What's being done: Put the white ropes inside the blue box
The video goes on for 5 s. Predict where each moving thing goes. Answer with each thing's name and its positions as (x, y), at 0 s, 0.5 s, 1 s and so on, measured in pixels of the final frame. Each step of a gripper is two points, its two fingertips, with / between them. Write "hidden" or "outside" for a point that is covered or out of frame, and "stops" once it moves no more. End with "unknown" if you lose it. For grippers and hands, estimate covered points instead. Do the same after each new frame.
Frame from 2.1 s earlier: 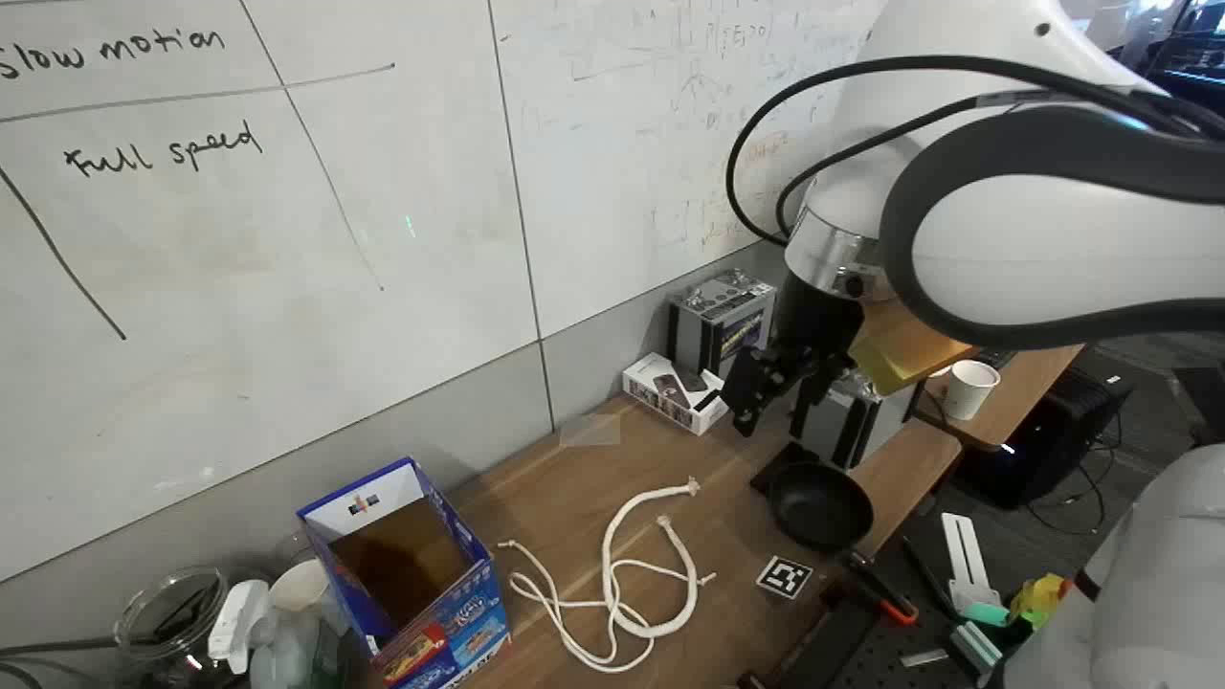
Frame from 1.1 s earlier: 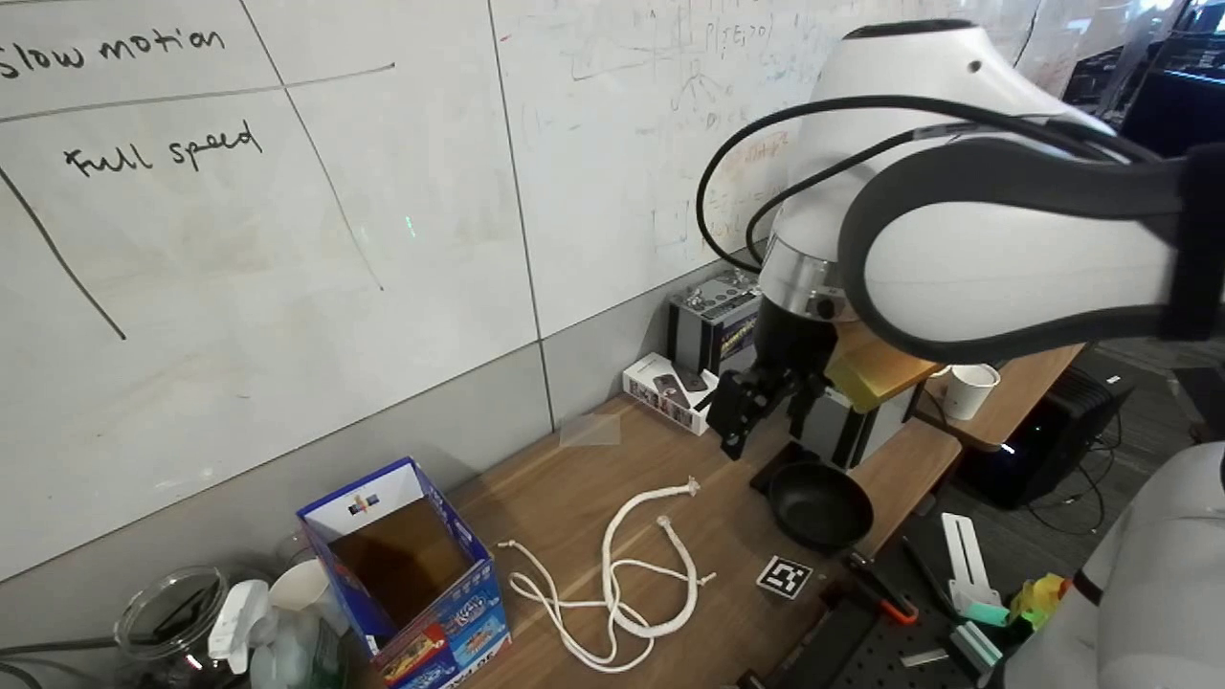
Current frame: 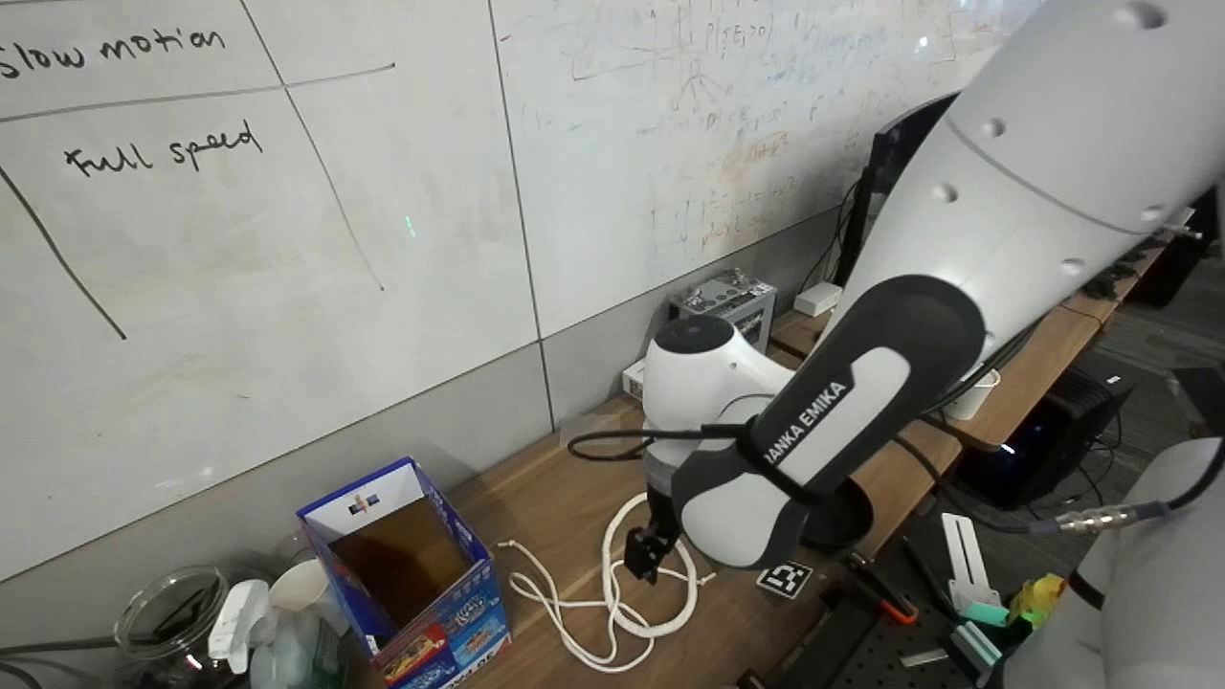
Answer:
thick white rope: (647, 559) (647, 559) (647, 559) (647, 559) (647, 559) (647, 559) (647, 559) (647, 559) (647, 557) (625, 543) (561, 493)
thin white rope: (599, 605) (599, 605) (599, 605) (599, 605) (599, 605) (599, 605) (599, 605) (599, 605) (597, 605) (582, 594) (555, 567)
gripper: (695, 534)/(650, 575) (705, 586)/(664, 630) (684, 602)/(643, 644) (640, 599)/(597, 637) (626, 589)/(584, 622) (630, 591)/(589, 626) (630, 590)/(590, 626) (620, 595)/(597, 616) (612, 602)/(609, 604) (592, 571)/(590, 574) (526, 464)/(523, 466)

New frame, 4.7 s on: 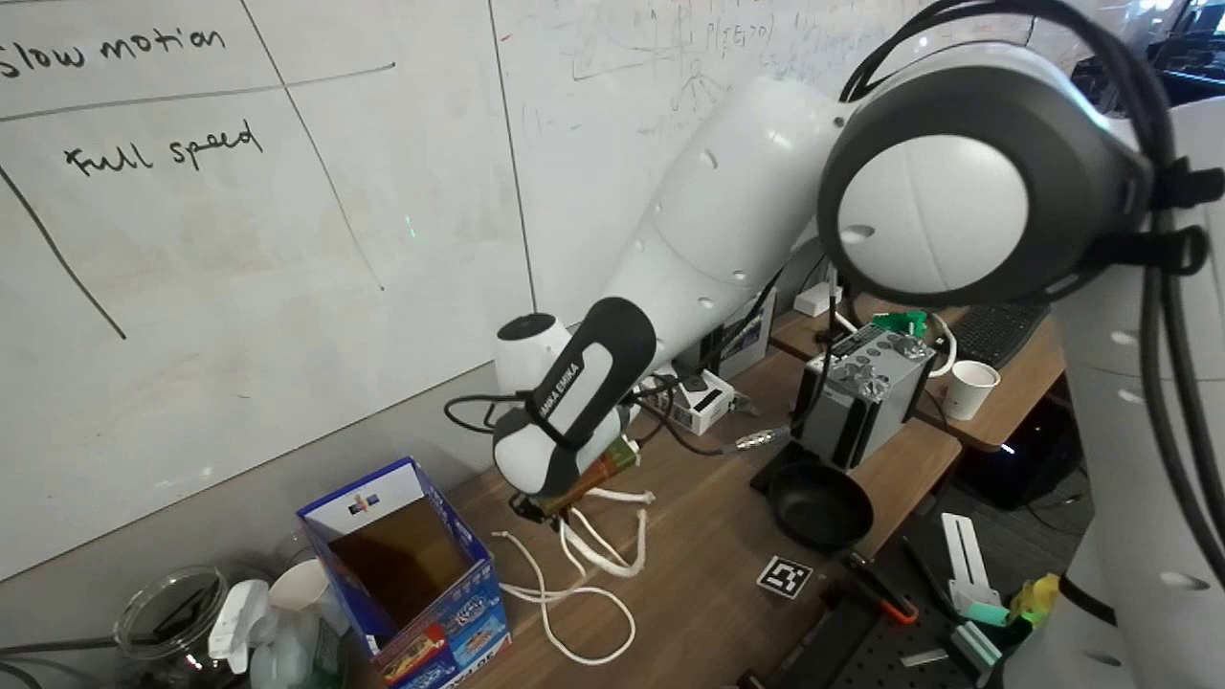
thick white rope: (605, 530) (522, 460) (461, 431) (402, 410) (367, 476) (352, 529) (358, 548) (372, 552) (388, 543) (400, 581) (402, 590)
thin white rope: (569, 584) (543, 553) (510, 531) (477, 513) (459, 532) (444, 548) (446, 554) (454, 557) (462, 559) (477, 574) (480, 578)
gripper: (563, 524)/(560, 526) (498, 409)/(495, 410) (440, 320)/(435, 321) (367, 346)/(361, 347) (301, 419)/(294, 420) (278, 474)/(270, 475) (273, 529)/(266, 531) (307, 524)/(301, 526) (349, 508)/(343, 509) (391, 495)/(336, 506) (473, 427)/(403, 444)

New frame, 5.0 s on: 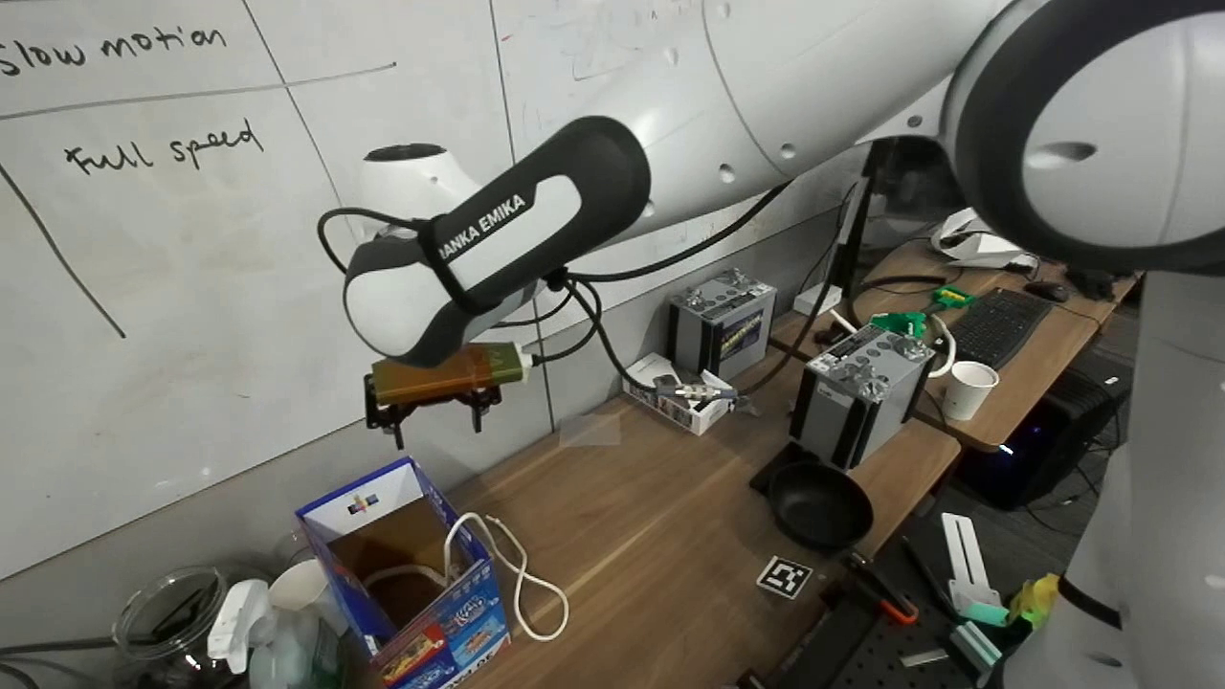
gripper: (473, 427)/(403, 444) (580, 422)/(514, 432) (643, 489)/(581, 484) (628, 550)/(575, 523) (601, 567)/(554, 534) (587, 577)/(542, 544) (571, 588)/(530, 556) (556, 585)/(517, 553) (545, 588)/(506, 556) (542, 603)/(502, 570) (537, 606)/(497, 574)

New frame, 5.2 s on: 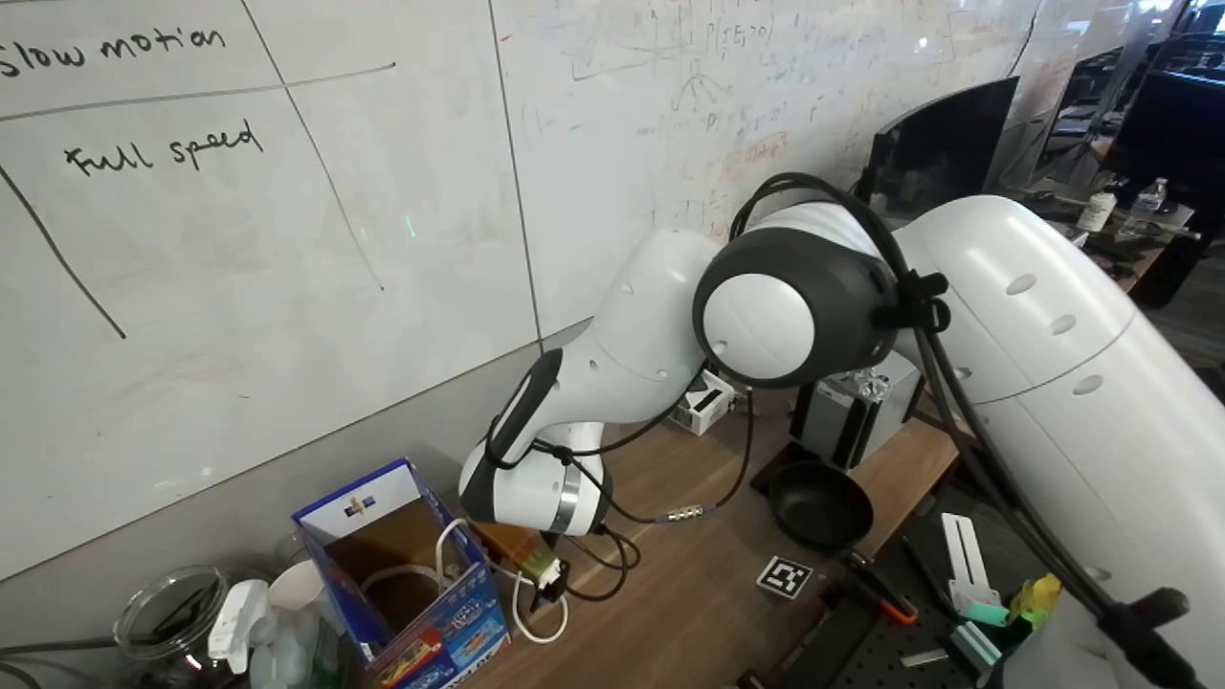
thin white rope: (478, 580) (478, 583) (479, 576) (481, 560) (472, 541) (445, 516) (401, 542) (373, 584) hidden (398, 599) (401, 598)
gripper: (535, 606)/(495, 574) (526, 608)/(500, 587) (516, 600)/(515, 599) (519, 576)/(517, 575) (507, 492)/(506, 492) (462, 419)/(461, 418) (371, 458)/(369, 457) (340, 546)/(338, 546) (367, 559)/(365, 559) (376, 547)/(373, 546) (420, 523)/(378, 520)

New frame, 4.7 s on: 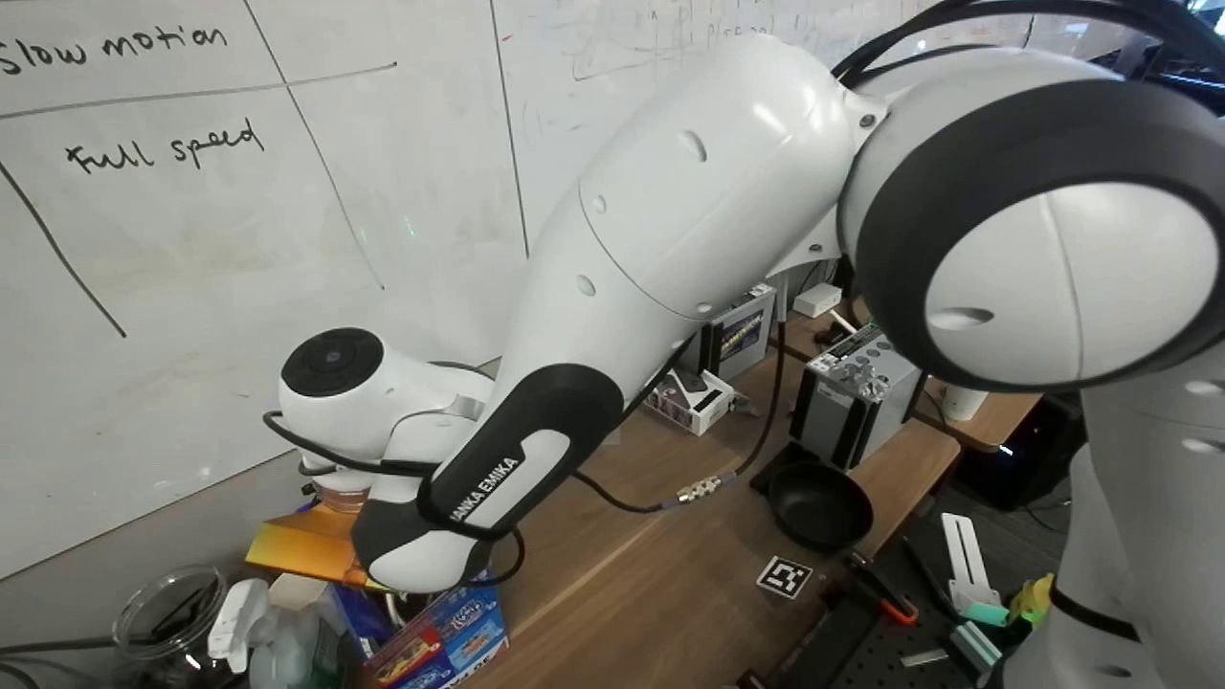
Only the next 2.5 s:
gripper: (392, 542)/(374, 538) (442, 508)/(380, 513) (502, 487)/(430, 516) (603, 443)/(549, 488) (726, 338)/(686, 378) (844, 279)/(803, 318)

